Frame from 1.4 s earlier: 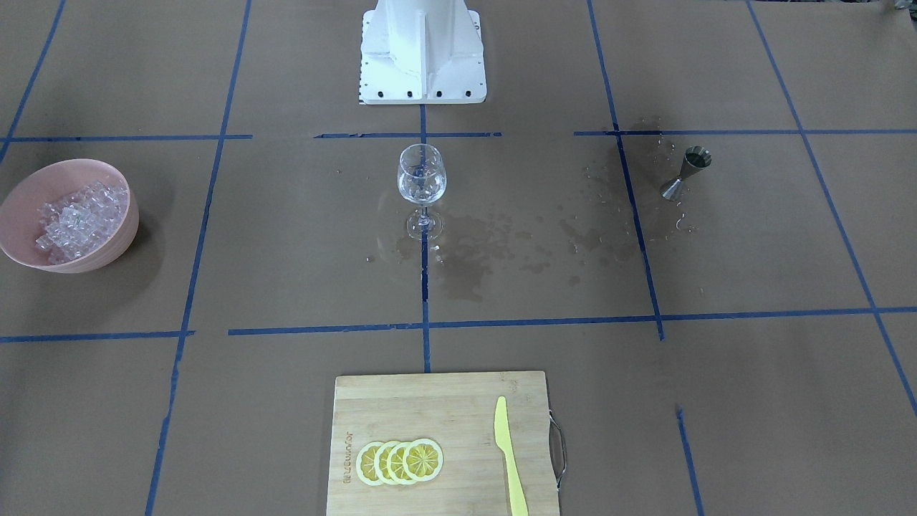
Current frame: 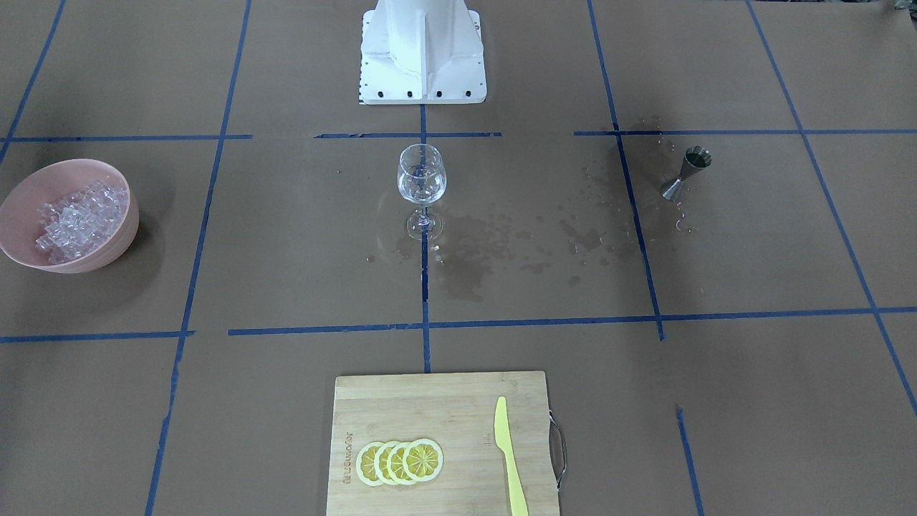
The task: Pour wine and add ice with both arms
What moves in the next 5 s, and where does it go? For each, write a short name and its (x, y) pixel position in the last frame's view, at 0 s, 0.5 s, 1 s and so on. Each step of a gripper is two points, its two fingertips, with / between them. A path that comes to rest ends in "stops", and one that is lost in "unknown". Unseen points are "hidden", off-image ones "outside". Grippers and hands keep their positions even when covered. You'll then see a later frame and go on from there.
robot's left gripper: outside outside/(865, 198) (803, 221)/(756, 201) (765, 177)/(719, 158) (768, 159)/(722, 142) (740, 157)/(692, 146) (725, 153)/(679, 143) (708, 163)/(664, 154) (707, 172)/(663, 164) (702, 180)/(662, 174) (699, 182)/(664, 177)

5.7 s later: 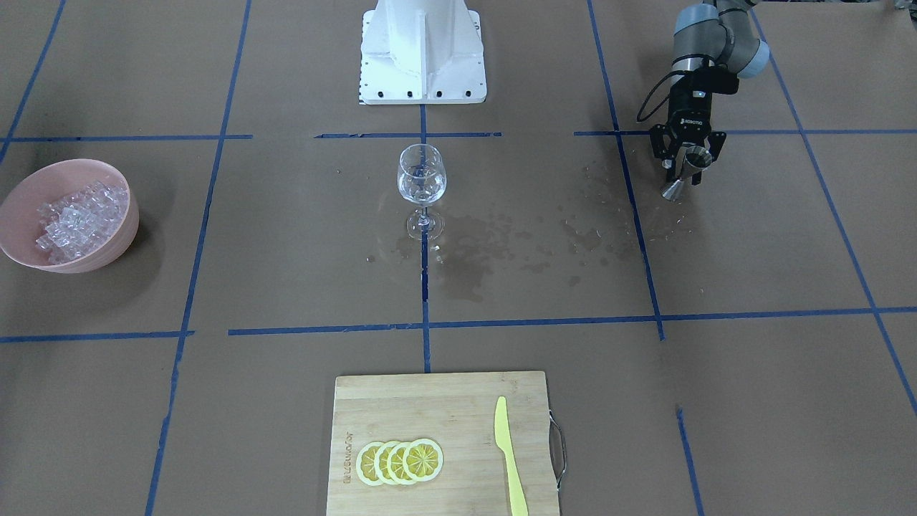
steel jigger: (688, 171) (688, 167) (689, 163) (652, 158) (600, 155) (550, 156) (501, 156) (484, 156) (470, 156) (465, 155) (460, 154)
robot's left gripper: (694, 184)/(671, 181) (691, 185)/(676, 183) (689, 180)/(678, 179) (672, 172)/(661, 169) (589, 165)/(577, 163) (535, 167)/(523, 166) (511, 169)/(498, 170) (489, 170)/(478, 172) (479, 168)/(470, 171) (466, 162)/(459, 166) (464, 160)/(459, 165)

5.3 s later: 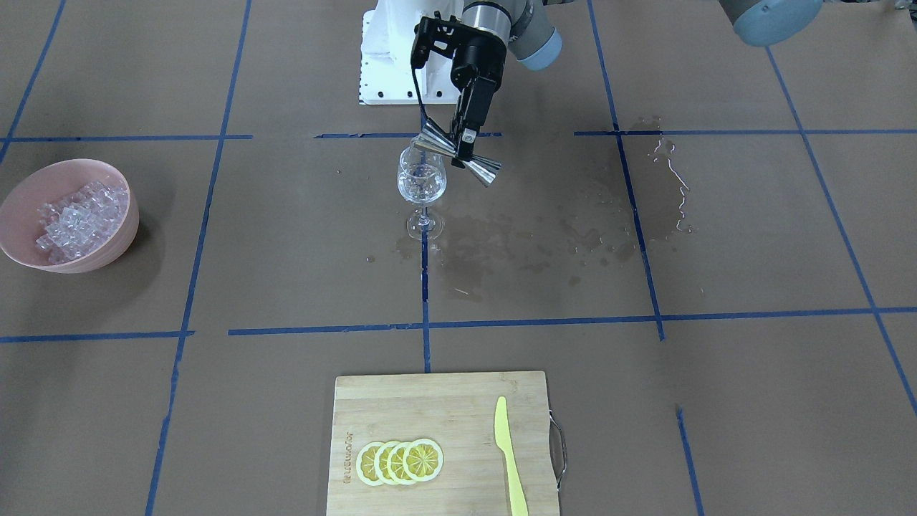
steel jigger: (457, 153) (459, 153) (461, 152) (472, 153) (539, 162) (611, 170) (714, 173) (731, 161) (740, 150) (731, 143) (717, 136)
robot's left gripper: (464, 160)/(460, 165) (463, 162)/(462, 168) (464, 161)/(465, 167) (470, 156)/(471, 163) (509, 162)/(505, 169) (620, 176)/(613, 182) (720, 180)/(712, 186) (764, 166)/(752, 171) (748, 163)/(735, 166) (739, 152)/(727, 151) (720, 148)/(708, 146)

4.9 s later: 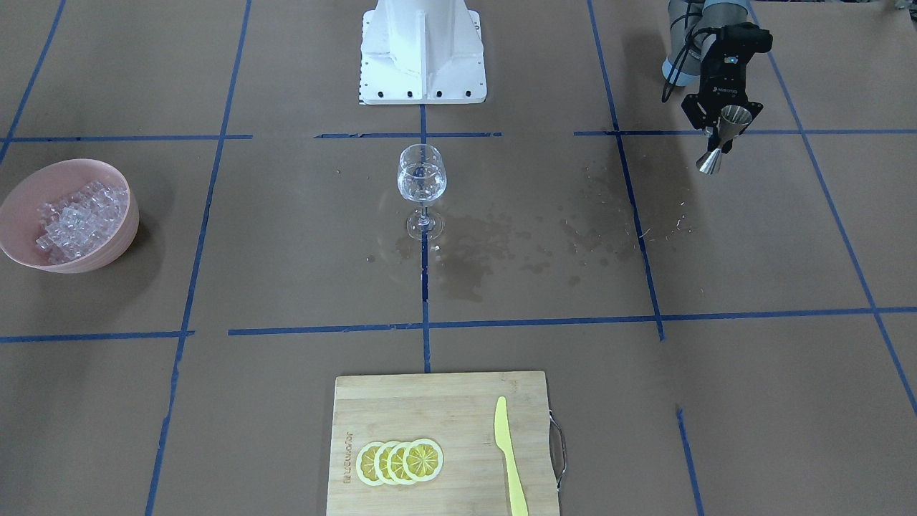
steel jigger: (725, 138) (693, 132) (661, 127) (634, 123) (643, 128) (653, 134) (662, 139) (673, 143) (681, 146) stops
robot's left gripper: (721, 149)/(709, 148) (723, 140)/(710, 141) (706, 139)/(694, 142) (634, 134)/(622, 135) (623, 137)/(611, 136) (643, 146)/(632, 145) (665, 151)/(655, 150) (680, 158)/(670, 157) (682, 158)/(672, 158) stops

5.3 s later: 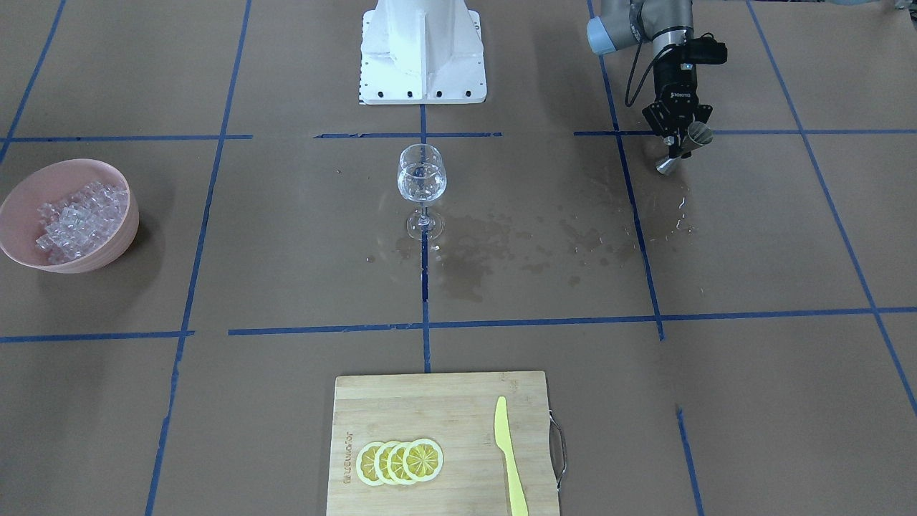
robot's left gripper: (685, 158)/(676, 158) (682, 157)/(673, 157) (681, 155)/(669, 155) (690, 149)/(654, 148) (691, 140)/(649, 139) (708, 136)/(665, 135) (714, 129)/(669, 128) (699, 120)/(652, 120) (676, 105)/(624, 108) (703, 93)/(646, 100) (787, 82)/(725, 101)

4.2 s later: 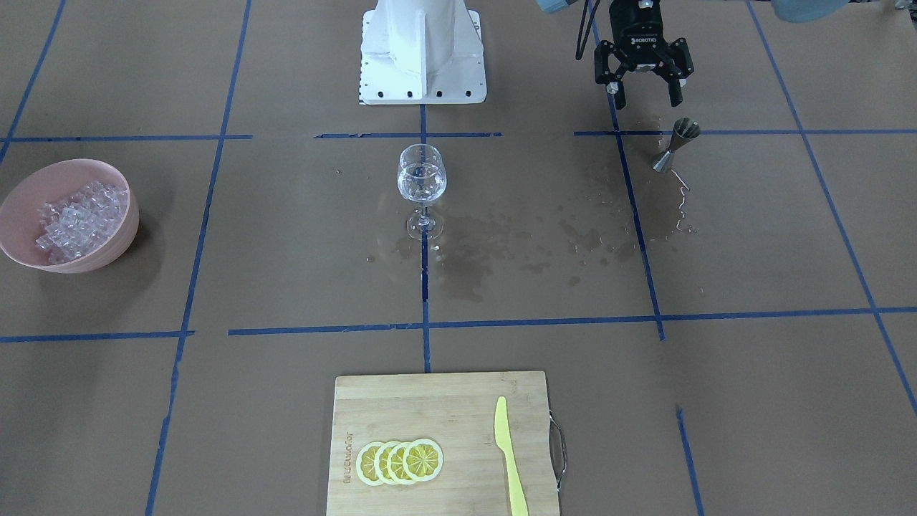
robot's left gripper: (677, 99)/(623, 103) (721, 92)/(663, 102) (828, 67)/(764, 93) outside/(913, 27) outside outside outside outside outside outside outside
robot's right gripper: outside outside outside outside outside outside outside outside outside (45, 200)/outside (83, 197)/(28, 203)

